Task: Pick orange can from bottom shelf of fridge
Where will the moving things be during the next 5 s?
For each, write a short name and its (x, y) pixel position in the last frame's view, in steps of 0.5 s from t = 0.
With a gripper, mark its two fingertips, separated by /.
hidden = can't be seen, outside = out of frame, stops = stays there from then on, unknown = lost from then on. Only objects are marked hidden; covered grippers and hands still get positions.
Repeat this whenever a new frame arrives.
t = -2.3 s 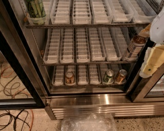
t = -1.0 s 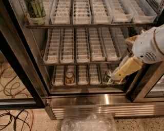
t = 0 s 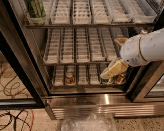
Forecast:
robot gripper: (101, 77)/(115, 40) (95, 84)/(112, 51) (89, 92)/(110, 62) (85, 92)/(111, 67) (84, 91)/(112, 68) (87, 89)/(116, 69) (95, 93)/(127, 74) (95, 92)/(127, 73) (94, 91)/(127, 72) (76, 89)/(108, 67) (64, 87)/(96, 65)

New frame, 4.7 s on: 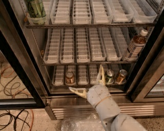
robot gripper: (69, 88)/(101, 65) (62, 86)/(93, 66) (58, 86)/(90, 68) (56, 86)/(90, 71) (57, 87)/(92, 81) (60, 85)/(95, 82) (65, 83)/(100, 83) (72, 85)/(107, 86) (78, 89)/(113, 91) (83, 91)/(117, 94) (87, 91)/(121, 97)

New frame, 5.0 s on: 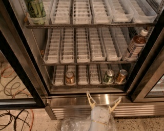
robot gripper: (87, 91)/(121, 97) (92, 89)/(124, 96) (93, 89)/(126, 96) (97, 88)/(129, 96) (100, 87)/(131, 97) (102, 86)/(133, 96) (105, 84)/(134, 95) (107, 83)/(132, 91) (111, 83)/(129, 88) (116, 83)/(124, 86) (116, 82)/(124, 86)

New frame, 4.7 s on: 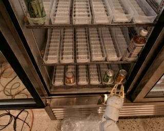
robot gripper: (118, 83)/(122, 85) (114, 82)/(126, 86) (113, 80)/(126, 85) (113, 78)/(126, 83) (114, 77)/(126, 81) (114, 75)/(126, 79) (115, 74)/(126, 78) (116, 73)/(127, 77) stops

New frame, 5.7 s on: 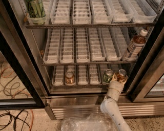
orange can: (121, 75) (122, 76) (122, 75) (123, 74) (122, 75) (122, 77) (121, 78) (120, 79) (119, 83) (115, 87) (112, 89)
robot gripper: (116, 73)/(127, 76) (116, 72)/(128, 76) (116, 72)/(129, 75) (116, 71)/(129, 75) (116, 72)/(129, 75) (115, 74)/(129, 77) (114, 75)/(128, 77) (113, 76)/(127, 78) (111, 82)/(126, 82) (107, 87)/(121, 84) (105, 90)/(118, 85)

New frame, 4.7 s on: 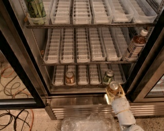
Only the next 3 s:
orange can: (113, 88) (111, 89) (109, 90) (109, 92) (108, 95) (107, 95) (105, 95)
robot gripper: (106, 88)/(120, 85) (104, 90)/(117, 85) (101, 92)/(114, 84) (100, 94)/(114, 87) (99, 97)/(114, 89) (98, 97)/(113, 89) (96, 97)/(110, 87)

